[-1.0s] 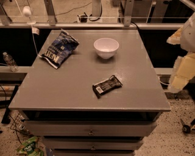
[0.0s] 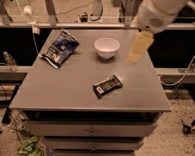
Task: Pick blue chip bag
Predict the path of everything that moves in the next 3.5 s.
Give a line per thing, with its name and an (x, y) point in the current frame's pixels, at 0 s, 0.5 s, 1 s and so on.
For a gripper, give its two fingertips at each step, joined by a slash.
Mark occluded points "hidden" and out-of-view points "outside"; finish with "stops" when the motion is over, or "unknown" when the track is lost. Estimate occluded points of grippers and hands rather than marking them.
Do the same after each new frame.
robot gripper with yellow fingers: (130, 64)/(133, 23) (103, 54)/(107, 29) (97, 50)/(101, 27) (82, 45)/(85, 27) (66, 45)/(69, 31) (62, 48)/(65, 34) (64, 45)/(64, 35) (66, 41)/(65, 37)

